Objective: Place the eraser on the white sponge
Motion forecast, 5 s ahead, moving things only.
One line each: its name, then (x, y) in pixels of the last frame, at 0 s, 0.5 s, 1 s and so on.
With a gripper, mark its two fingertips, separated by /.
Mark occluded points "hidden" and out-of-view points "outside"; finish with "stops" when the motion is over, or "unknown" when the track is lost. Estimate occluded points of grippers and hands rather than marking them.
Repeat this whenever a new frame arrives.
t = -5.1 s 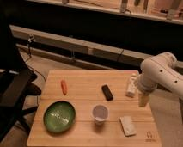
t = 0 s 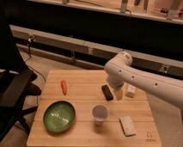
robot's right gripper: (118, 99)/(108, 83) (116, 98)/(105, 83) (114, 97)/(103, 83) (114, 97)/(103, 83) (114, 97)/(103, 83) (113, 97)/(103, 83) (113, 97)/(102, 84) (113, 97)/(102, 84) (112, 97)/(102, 84) stops

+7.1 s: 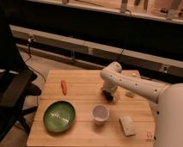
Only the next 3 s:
black rectangular eraser: (108, 93) (107, 93) (106, 94) (106, 94) (105, 94) stops
robot's right gripper: (117, 100)/(102, 90) (116, 97)/(102, 88) (112, 96)/(102, 91) (110, 94)/(106, 92) (108, 92)/(107, 92) (109, 92)/(108, 91) (111, 92)/(110, 92)

